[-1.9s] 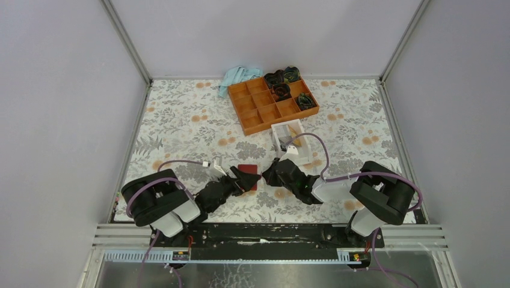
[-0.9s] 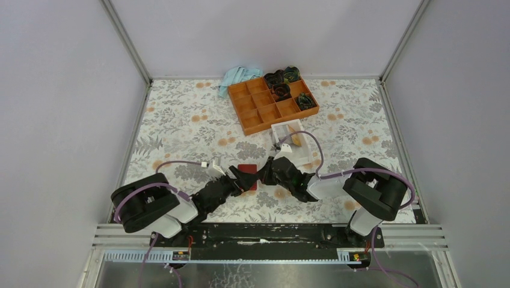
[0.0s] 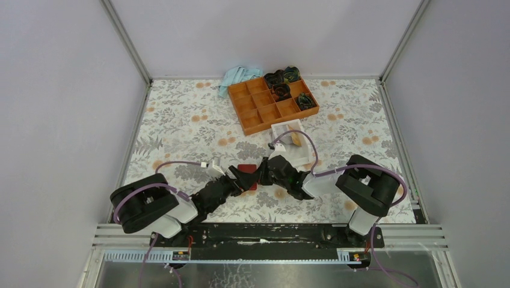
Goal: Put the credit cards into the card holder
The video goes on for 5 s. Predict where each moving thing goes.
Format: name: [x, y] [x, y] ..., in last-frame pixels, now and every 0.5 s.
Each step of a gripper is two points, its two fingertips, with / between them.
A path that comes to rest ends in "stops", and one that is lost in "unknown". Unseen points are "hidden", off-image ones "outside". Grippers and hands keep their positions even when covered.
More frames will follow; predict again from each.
robot's left gripper: [247, 179]/[257, 174] [246, 178]/[256, 173] [242, 178]/[252, 172] [236, 178]/[248, 172] [230, 175]/[244, 170] [228, 177]/[243, 173] [227, 178]/[242, 174] [228, 177]/[241, 173] [234, 171]/[238, 170] [240, 172]/[240, 172] [243, 170]/[243, 170]

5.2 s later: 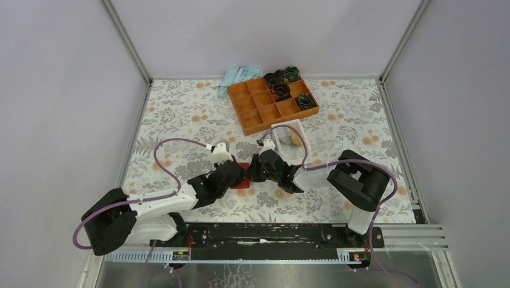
robot's left gripper: [243, 169]/[243, 169] [243, 172]/[243, 172] [242, 167]/[242, 167] [242, 172]/[242, 172] [241, 171]/[241, 171] [241, 170]/[241, 170] [242, 170]/[242, 170] [242, 170]/[242, 170] [242, 169]/[242, 169] [241, 168]/[241, 168] [227, 174]/[236, 170]
robot's right gripper: [245, 173]/[245, 173] [246, 171]/[246, 171] [245, 173]/[245, 173] [245, 172]/[245, 172] [245, 172]/[245, 172] [245, 173]/[247, 173] [247, 172]/[254, 172] [248, 171]/[255, 172] [244, 168]/[251, 170] [247, 168]/[248, 168] [246, 169]/[246, 169]

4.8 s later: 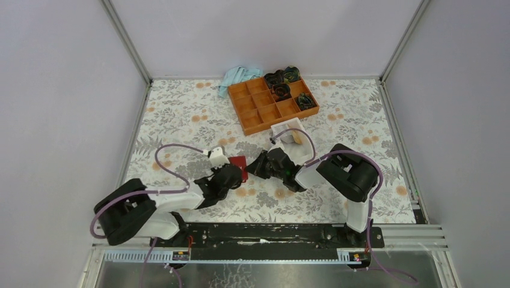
robot's left gripper: [237, 171]/[237, 171] [219, 176]/[233, 169] [225, 173]/[236, 167] [230, 175]/[238, 170] [234, 173]/[240, 170] [240, 173]/[241, 173] [240, 175]/[241, 175] [242, 173]/[243, 173] stops

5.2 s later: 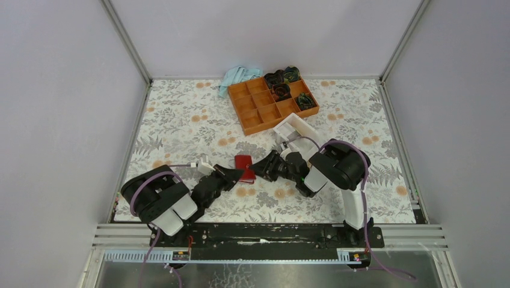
robot's left gripper: [243, 170]/[244, 169] [244, 165]/[245, 165] [241, 168]/[242, 168] [241, 168]/[241, 167] [236, 167]/[236, 167] stops
robot's right gripper: [249, 167]/[252, 171] [245, 160]/[247, 164] [245, 160]/[246, 163] [243, 159]/[245, 164] [246, 157]/[247, 162] [249, 152]/[250, 156] [254, 157]/[256, 161] [256, 161]/[256, 162] [253, 163]/[254, 164] stops

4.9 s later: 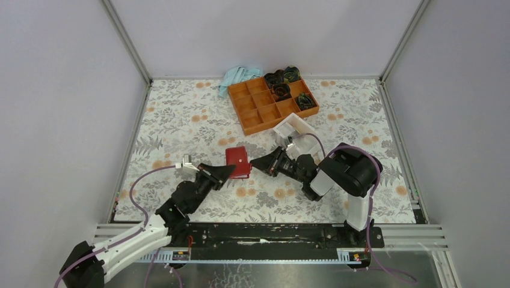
red card holder: [237, 162] [239, 169] [241, 169] [239, 173] stops
robot's left gripper: [235, 166]/[235, 166] [236, 171]/[237, 171] [238, 171]/[238, 170] [237, 174]/[237, 174] stops
robot's right gripper: [250, 161]/[251, 162] [251, 162]/[252, 164] [254, 167]/[256, 168] [257, 169]/[260, 170] [253, 172]/[256, 172] [249, 171]/[252, 171] [252, 175]/[252, 175] [249, 173]/[249, 173] [246, 172]/[246, 172] stops

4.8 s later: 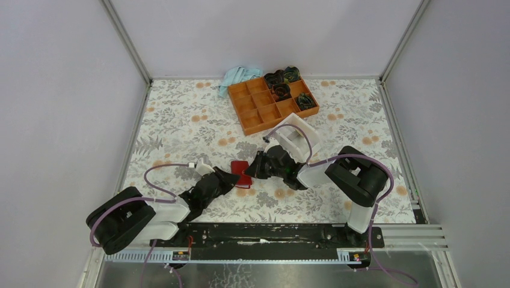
red card holder: [241, 174] [241, 174] [241, 174] [240, 172] [238, 170] [238, 169] [238, 168] [238, 167] [238, 167] [234, 168] [219, 170]

